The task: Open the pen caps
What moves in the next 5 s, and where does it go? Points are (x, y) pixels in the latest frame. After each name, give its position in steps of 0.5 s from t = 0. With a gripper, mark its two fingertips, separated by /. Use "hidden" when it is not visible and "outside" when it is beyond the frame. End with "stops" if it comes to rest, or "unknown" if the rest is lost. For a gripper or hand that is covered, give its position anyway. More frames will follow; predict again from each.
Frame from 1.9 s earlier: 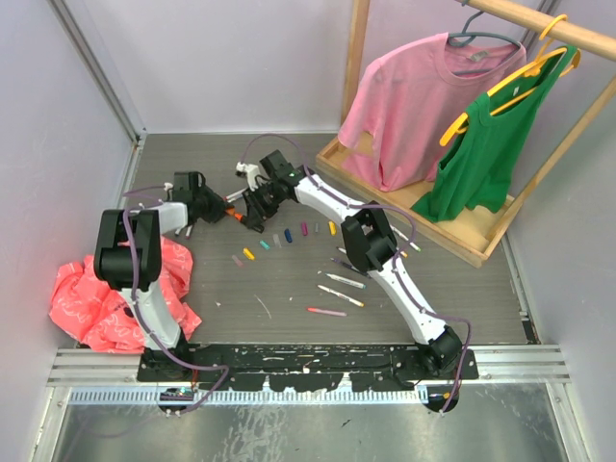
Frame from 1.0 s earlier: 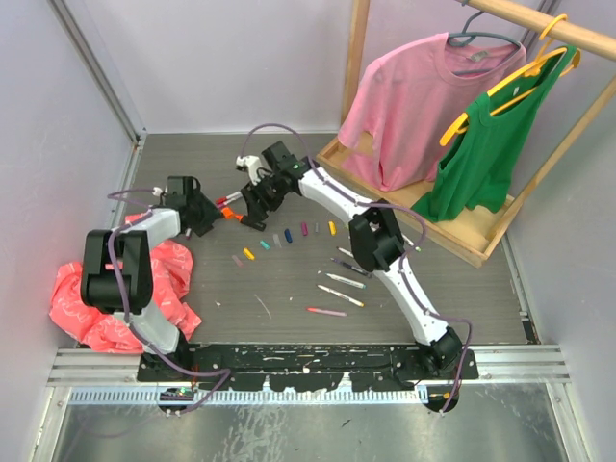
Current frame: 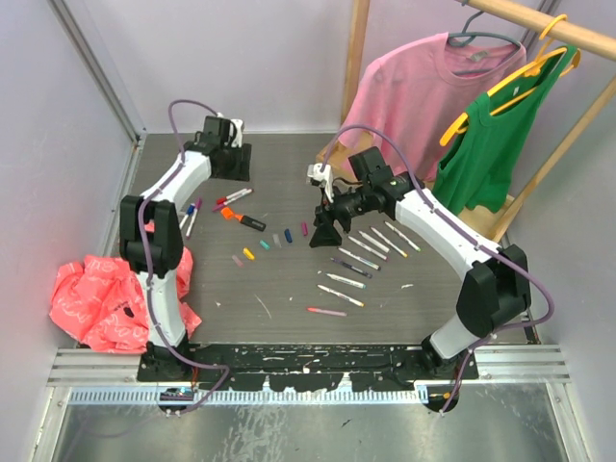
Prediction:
white marker with red tip: (234, 195) (234, 195) (234, 195) (234, 195) (234, 195) (233, 192) (229, 188) (229, 188) (227, 186) (221, 185) hidden
red pen cap: (221, 200) (221, 200) (221, 200) (221, 200) (221, 200) (220, 199) (218, 197) (218, 197) (217, 197) (216, 192) (237, 195)
robot's left gripper: (229, 177)/(248, 179) (223, 179)/(233, 181) (223, 196)/(233, 198) (223, 195)/(232, 197) (223, 196)/(228, 197) (222, 195)/(225, 196) (218, 193)/(224, 194) (219, 193)/(225, 195) (223, 194)/(226, 195) (217, 191)/(217, 191) (249, 164)/(250, 164)

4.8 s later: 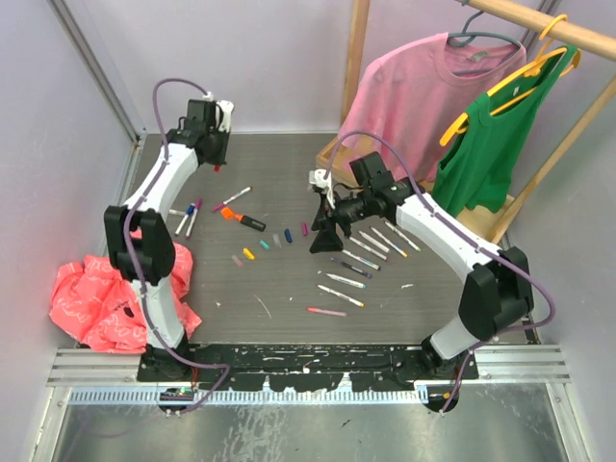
white marker with red tip: hidden (307, 255) (312, 262) (322, 273) (326, 279) (322, 272) (312, 259) (306, 252) (304, 249) (302, 246) (297, 231)
red pen cap: (217, 167) (270, 238) (301, 278) (310, 286) (312, 289) (306, 278) (296, 260) (290, 248) hidden hidden hidden
robot's left gripper: (222, 160)/(223, 160) (287, 229)/(288, 229) (310, 272)/(310, 272) (318, 282)/(319, 282) (318, 283)/(321, 284) (301, 258)/(312, 264) (283, 240)/(297, 239) (280, 240)/(288, 234) (288, 241)/(291, 239) (290, 240)/(291, 239) (262, 209)/(263, 207)
robot's right gripper: (310, 250)/(311, 230) (322, 264)/(319, 236) (334, 275)/(325, 252) (330, 278)/(321, 264) (325, 276)/(323, 273) (326, 276)/(324, 272) (315, 263)/(314, 260) (306, 256)/(306, 253) (303, 255)/(304, 251) (304, 255)/(305, 252) (300, 238)/(301, 234)

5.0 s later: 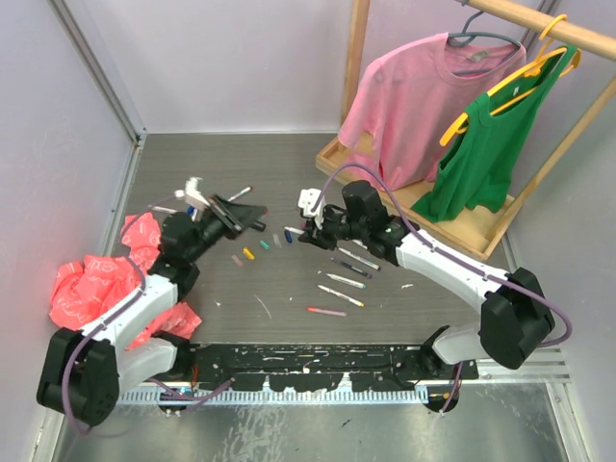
white marker with red tip: (296, 231) (304, 235) (308, 234) (310, 233) (310, 232) (310, 232) (308, 228) (297, 215) (287, 215) (277, 214) (270, 214)
red pen cap: hidden (249, 187) (251, 193) (253, 200) stops
robot's left gripper: (264, 210)/(265, 208) (245, 190)/(247, 187) (250, 199)/(253, 197) (253, 199)/(256, 197) (252, 200)/(257, 197) (248, 200)/(257, 194) (229, 207)/(244, 197) (214, 210)/(228, 195) (179, 214)/(206, 210) (176, 220)/(205, 214) (175, 221)/(204, 215)
robot's right gripper: (299, 238)/(300, 234) (308, 248)/(309, 244) (313, 242)/(314, 238) (314, 240)/(315, 237) (314, 239)/(315, 236) (315, 239)/(316, 236) (315, 241)/(316, 238) (293, 212)/(295, 210) (278, 210)/(280, 208) (272, 213)/(274, 212) (271, 215)/(276, 212)

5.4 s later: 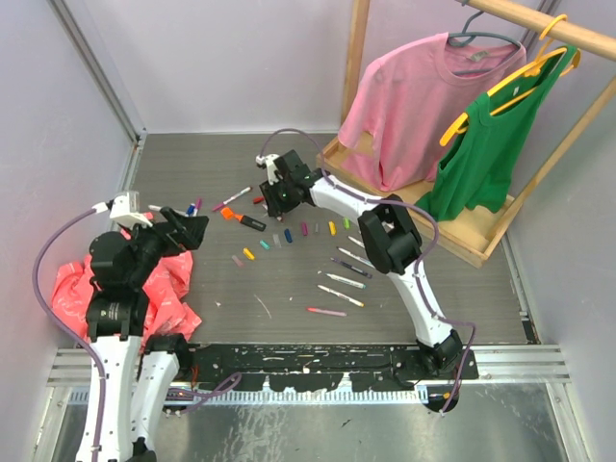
white pen with magenta tip: (236, 196) (236, 196) (236, 196) (236, 196) (236, 196) (236, 196) (232, 192) (223, 184) (251, 205) (290, 237) (317, 277)
magenta pen cap: (218, 208) hidden hidden (218, 208) (218, 208) (218, 208) (217, 206) (212, 200) (244, 225) (286, 261) (303, 300)
robot's left gripper: (177, 222)/(206, 216) (201, 218)/(223, 205) (223, 180)/(246, 177) (225, 188)/(242, 194) (230, 193)/(242, 200) (231, 198)/(239, 202) (229, 197)/(231, 198) (221, 191)/(222, 191) (236, 167)/(237, 167) (292, 245)/(293, 245) (315, 285)/(316, 285)
robot's right gripper: (270, 214)/(278, 209) (280, 207)/(286, 199) (311, 237)/(313, 227) (311, 234)/(312, 224) (311, 233)/(313, 224) (312, 233)/(313, 223) (312, 233)/(314, 224) (313, 234)/(314, 224) (316, 238)/(317, 227) (338, 271)/(331, 242) (337, 285)/(324, 263)

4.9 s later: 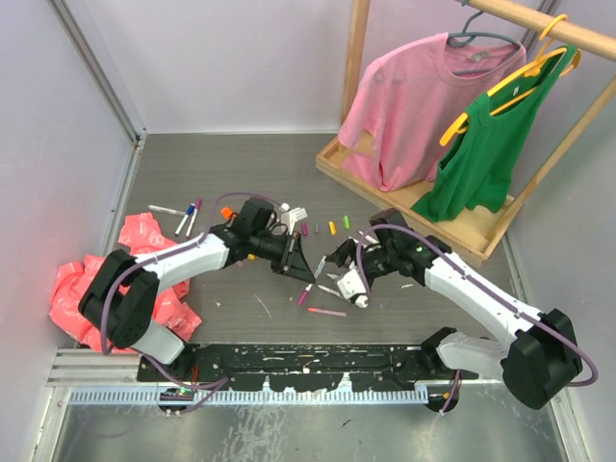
white pen with magenta tip: (316, 274) (326, 291) (327, 293) (326, 282) (324, 269) (319, 263) (315, 257) (314, 256) (316, 258) (317, 260) (310, 252)
magenta pen cap: (302, 298) (309, 309) (309, 311) (305, 292) (300, 272) hidden hidden (294, 247) hidden (300, 246) (269, 198)
robot's left gripper: (314, 281)/(314, 281) (322, 294)/(323, 294) (319, 291)/(324, 293) (301, 264)/(312, 281) (269, 244)/(279, 251) (284, 248)/(296, 248) (290, 243)/(298, 243) (295, 240)/(296, 240) (296, 241)/(297, 241) (304, 241)/(305, 241) (275, 198)/(276, 198)
robot's right gripper: (338, 283)/(325, 260) (330, 289)/(323, 280) (327, 286)/(325, 283) (330, 289)/(328, 285) (327, 267)/(326, 263) (320, 265)/(320, 262) (316, 265)/(317, 262) (315, 266)/(316, 263) (313, 271)/(314, 261) (312, 268)/(313, 265) (307, 253)/(307, 250)

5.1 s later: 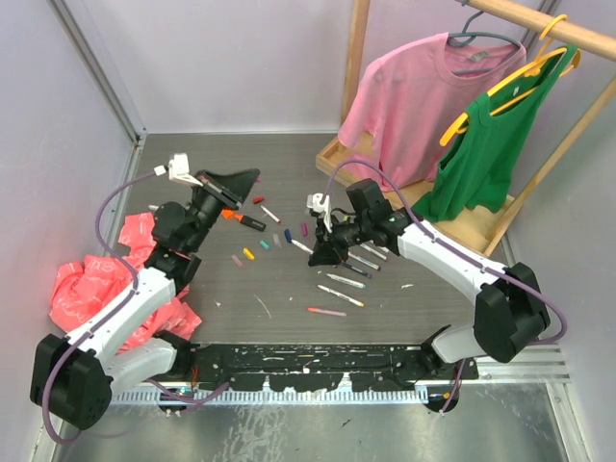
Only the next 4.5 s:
white pen with magenta tip: (307, 249) (309, 250) (311, 248) (313, 246) (314, 246) (314, 246) (315, 245) (311, 228) (294, 211) (288, 202)
magenta pen cap: (256, 179) (261, 181) (268, 181) (274, 183) (272, 194) stops
robot's left gripper: (256, 172)/(257, 171) (259, 175)/(260, 174) (273, 180)/(275, 178) (274, 184)/(275, 183) (271, 193)/(274, 192) (267, 194)/(273, 191) (259, 183)/(267, 180) (229, 200)/(254, 196) (188, 230)/(223, 234) (185, 234)/(220, 238)
robot's right gripper: (309, 262)/(310, 259) (312, 263)/(313, 259) (315, 260)/(315, 257) (316, 259)/(317, 256) (317, 259)/(318, 256) (318, 260)/(318, 257) (319, 259)/(320, 256) (312, 244)/(314, 241) (287, 212)/(290, 211) (285, 209)/(287, 208)

